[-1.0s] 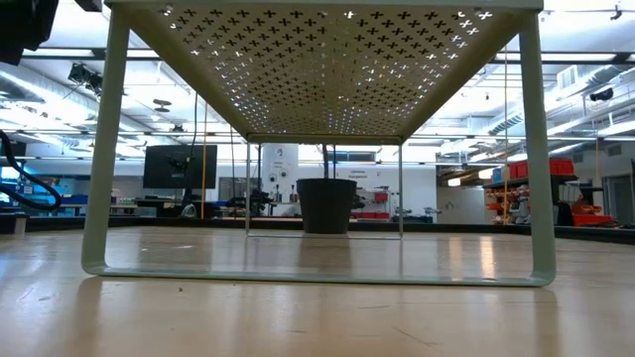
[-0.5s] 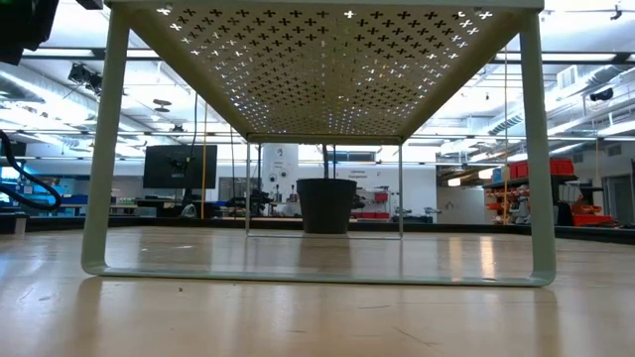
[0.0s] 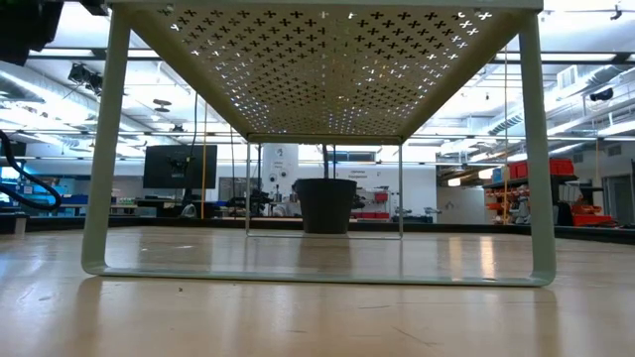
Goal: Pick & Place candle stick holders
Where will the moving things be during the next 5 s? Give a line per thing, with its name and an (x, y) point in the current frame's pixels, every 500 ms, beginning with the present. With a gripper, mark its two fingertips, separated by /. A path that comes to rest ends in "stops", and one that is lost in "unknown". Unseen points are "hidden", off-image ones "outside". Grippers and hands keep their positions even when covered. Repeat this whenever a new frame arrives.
robot's left gripper: outside (301, 3)/outside outside outside outside outside outside outside outside (168, 29)/(178, 6) (194, 107)/(201, 92)
robot's right gripper: outside outside outside outside outside outside outside outside outside outside/(484, 35) (473, 71)/(461, 98)

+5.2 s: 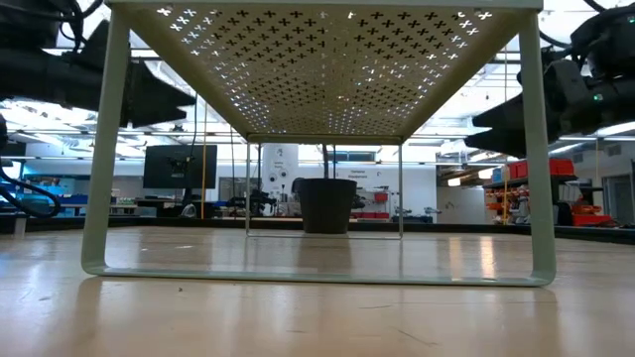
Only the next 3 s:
robot's left gripper: (193, 112)/(202, 100) (190, 142)/(190, 130) (184, 108)/(147, 78) (174, 51)/(126, 9) stops
robot's right gripper: (475, 121)/(468, 142) (483, 131)/(473, 155) stops

